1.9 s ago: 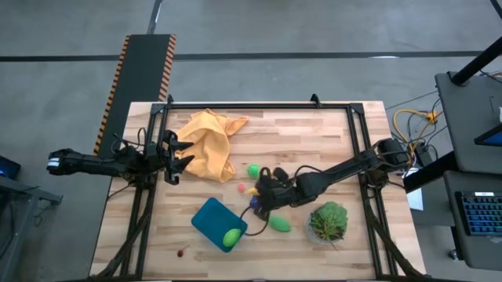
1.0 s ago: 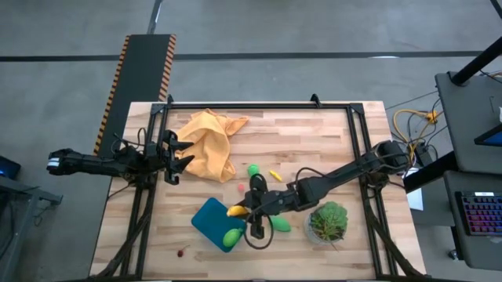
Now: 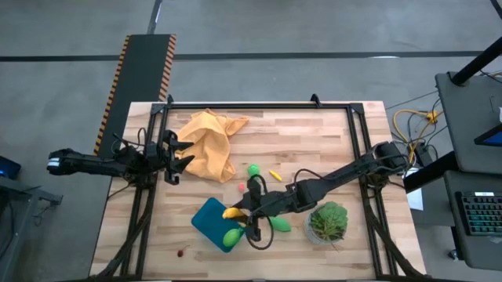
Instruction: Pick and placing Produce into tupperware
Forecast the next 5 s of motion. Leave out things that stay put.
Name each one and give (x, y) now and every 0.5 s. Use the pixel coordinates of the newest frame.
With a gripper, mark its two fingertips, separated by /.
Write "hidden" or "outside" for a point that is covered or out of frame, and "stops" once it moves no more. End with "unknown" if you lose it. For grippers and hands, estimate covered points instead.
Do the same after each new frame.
yellow toy banana: (234, 213) (230, 216) (228, 217) (224, 222) (224, 220) (225, 221) (225, 221) (224, 219) stops
robot's right gripper: (229, 218)/(229, 210) (225, 222)/(225, 215) (225, 220)/(225, 213) (220, 227)/(221, 219) (224, 223)/(225, 216) (226, 225)/(227, 217) (227, 226)/(228, 217) (226, 226)/(227, 216) (209, 219)/(210, 209) (220, 211)/(219, 201) (244, 193)/(245, 184)

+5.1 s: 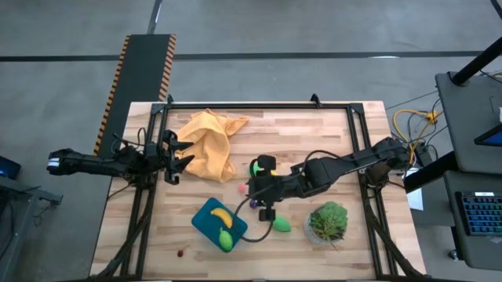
robot's right gripper: (247, 193)/(247, 184) (260, 191)/(259, 184) (289, 173)/(291, 167) (285, 174)/(289, 166) (270, 172)/(277, 163) (273, 177)/(279, 168) (273, 178)/(279, 170) (274, 180)/(278, 173) (276, 179)/(277, 177) (277, 178)/(277, 177) (275, 175)/(276, 174)

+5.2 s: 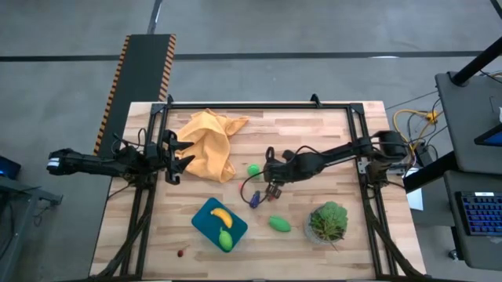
small yellow toy vegetable: hidden hidden hidden (261, 211) (248, 216) (235, 224) stops
robot's right gripper: (272, 175)/(272, 175) (258, 184)/(258, 184) (259, 208)/(259, 208) (259, 211)/(259, 211) (248, 217)/(248, 217) (233, 222)/(233, 222) (232, 225)/(232, 225) (235, 227)/(235, 227) stops

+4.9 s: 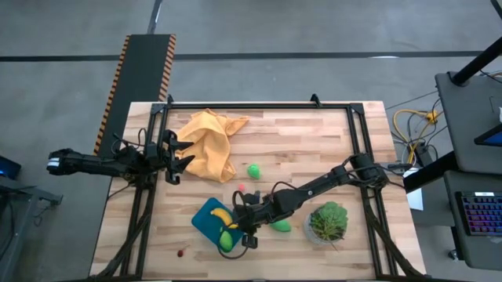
robot's right gripper: (236, 228)/(237, 226) (236, 229)/(237, 226) (224, 236)/(223, 226) (225, 231)/(223, 217) (248, 221)/(246, 210) (256, 211)/(256, 202) (277, 228)/(277, 218) (280, 230)/(283, 212) stops

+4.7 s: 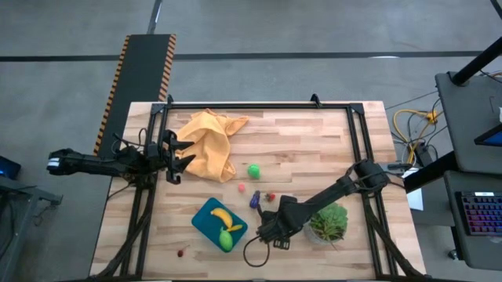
toy corn in green husk: hidden hidden hidden hidden hidden (253, 221) (228, 224) (227, 225) (229, 224) stops
green toy mango: (226, 240) (226, 240) (226, 240) (226, 240) (226, 240) (226, 240) (226, 240) (226, 240) (227, 238) (233, 237) (235, 237)
robot's right gripper: (280, 231)/(283, 216) (280, 228)/(282, 217) (278, 226)/(279, 216) (260, 226)/(259, 215) (252, 227)/(250, 216) (250, 229)/(248, 218) (226, 234)/(225, 223) (226, 233)/(226, 222) (231, 232)/(231, 221) stops

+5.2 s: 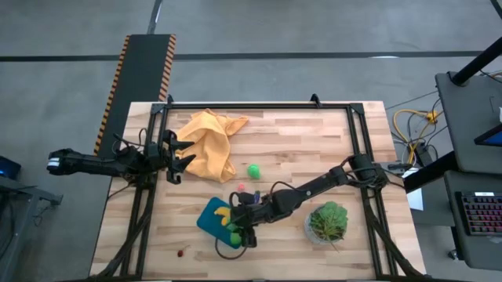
robot's right gripper: (233, 231)/(232, 220) (237, 229)/(237, 218) (237, 230)/(237, 219) (237, 232)/(236, 217) (226, 228)/(225, 213) (226, 225)/(224, 210) (240, 220)/(237, 207) (268, 206)/(267, 193) (288, 199)/(285, 187) (282, 201)/(281, 183) (277, 205)/(275, 185)

